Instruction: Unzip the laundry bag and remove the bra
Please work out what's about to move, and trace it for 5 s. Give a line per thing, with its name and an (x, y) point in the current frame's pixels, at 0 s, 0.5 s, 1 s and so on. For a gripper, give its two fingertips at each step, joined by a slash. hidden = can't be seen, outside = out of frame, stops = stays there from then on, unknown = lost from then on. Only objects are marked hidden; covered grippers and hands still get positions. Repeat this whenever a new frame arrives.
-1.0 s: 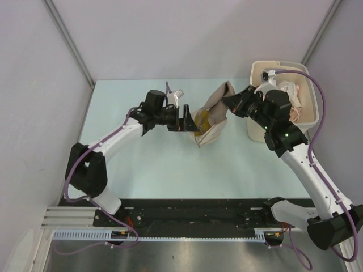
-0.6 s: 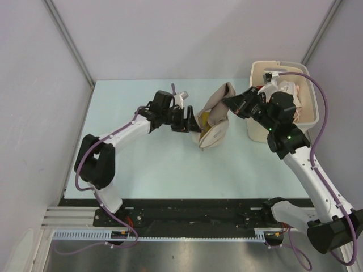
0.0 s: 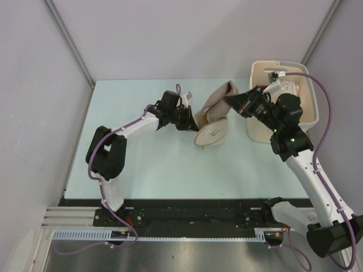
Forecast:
round white mesh laundry bag: (211, 129) (210, 131) (206, 134) (202, 136) (201, 137) (200, 138) (200, 138) (200, 140) (200, 139) (200, 138) (198, 140)
taupe bra: (220, 103) (229, 86) (232, 70) (249, 69) (289, 85) (279, 110) stops
yellow bra: (206, 124) hidden (199, 135) (199, 135) (199, 137) (199, 137) (199, 137) (199, 139) stops
robot's left gripper: (199, 130)/(199, 130) (193, 134)/(193, 134) (191, 136)/(191, 136) (191, 135)/(191, 135) (190, 135)/(190, 135) (190, 135)/(190, 135) (190, 135)/(190, 135) (191, 135)/(191, 135) (191, 137)/(191, 137) stops
robot's right gripper: (225, 97)/(225, 97) (264, 84)/(264, 84) (255, 67)/(255, 67) (255, 67)/(255, 67) (299, 76)/(299, 76) (277, 82)/(290, 96) (200, 110)/(204, 111) (196, 127)/(202, 128) (202, 139)/(210, 141) (203, 139)/(214, 144) (199, 138)/(199, 138)

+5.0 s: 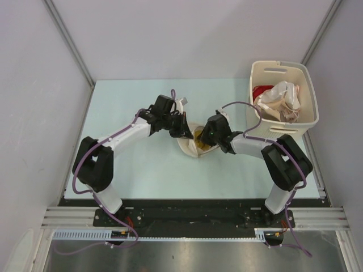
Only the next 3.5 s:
yellow bra: (201, 140) (200, 138) (211, 131) (246, 113) (285, 96) (285, 109) (286, 113) (286, 113)
robot's left gripper: (193, 138)/(193, 138) (189, 137)/(189, 137) (184, 135)/(184, 135) (186, 141)/(186, 141) (185, 144)/(185, 144) (184, 142)/(184, 142) (163, 132)/(175, 128) (139, 115)/(156, 112)
robot's right gripper: (198, 138)/(200, 139) (201, 132)/(201, 132) (224, 119)/(224, 119) (253, 86)/(253, 86) (291, 63)/(291, 63) (275, 77)/(287, 90) (250, 96)/(267, 105) (229, 131)/(248, 133)

